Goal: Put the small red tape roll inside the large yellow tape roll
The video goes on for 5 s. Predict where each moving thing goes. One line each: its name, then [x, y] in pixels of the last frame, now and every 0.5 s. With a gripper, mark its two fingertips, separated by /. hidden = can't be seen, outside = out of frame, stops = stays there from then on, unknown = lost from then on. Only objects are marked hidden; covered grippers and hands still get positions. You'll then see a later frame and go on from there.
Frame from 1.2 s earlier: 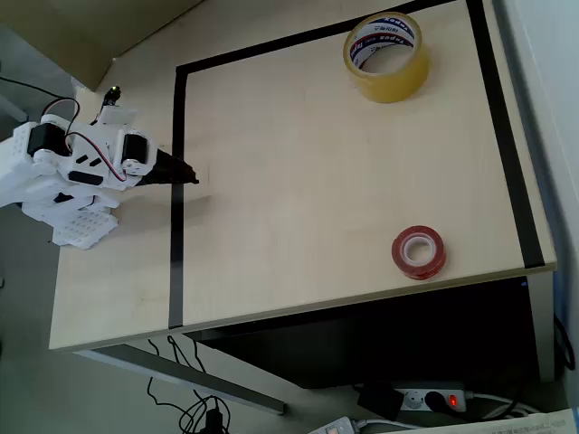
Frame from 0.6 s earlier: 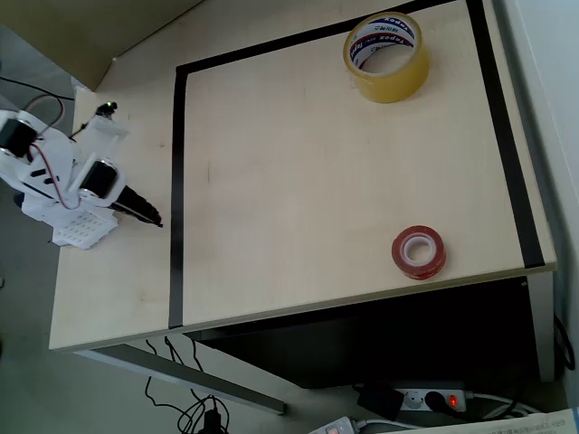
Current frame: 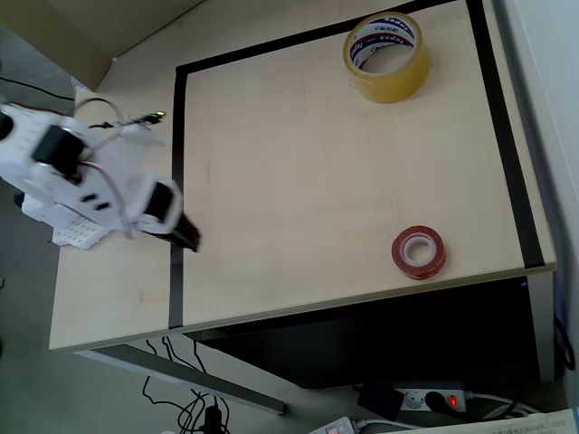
small red tape roll: [419, 252] [419, 252] [419, 252] [419, 252] [419, 252] [419, 252] [419, 252] [403, 250] [371, 241] [337, 218] [323, 197]
gripper: [199, 247]/[199, 247] [275, 267]/[275, 267] [338, 268]/[338, 268] [368, 261]/[368, 261] [387, 253]/[387, 253] [408, 251]/[408, 251] [415, 243]/[415, 243] [400, 248]/[401, 247] [365, 241]/[365, 240] [332, 201]/[332, 201] [308, 177]/[308, 177]

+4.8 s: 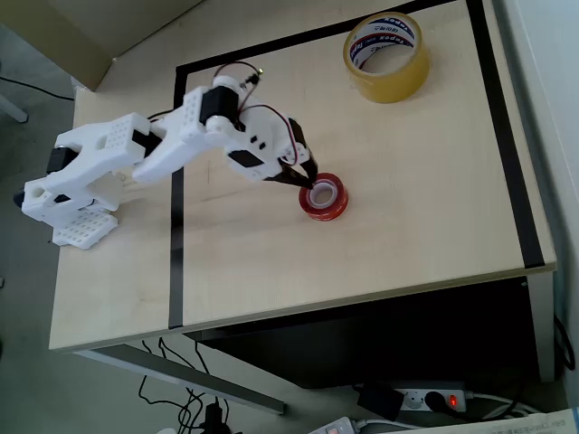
small red tape roll: [323, 197] [323, 197] [323, 197] [314, 200] [328, 162] [354, 88] [377, 29] [386, 52] [393, 68] stops
gripper: [314, 183]/[314, 183] [296, 184]/[311, 176] [280, 197]/[318, 184] [291, 214]/[321, 206] [313, 193]/[321, 189] [368, 71]/[371, 62] [382, 52]/[384, 43] [364, 79]/[377, 54] [297, 163]/[297, 163] [257, 161]/[257, 161] [225, 190]/[225, 190]

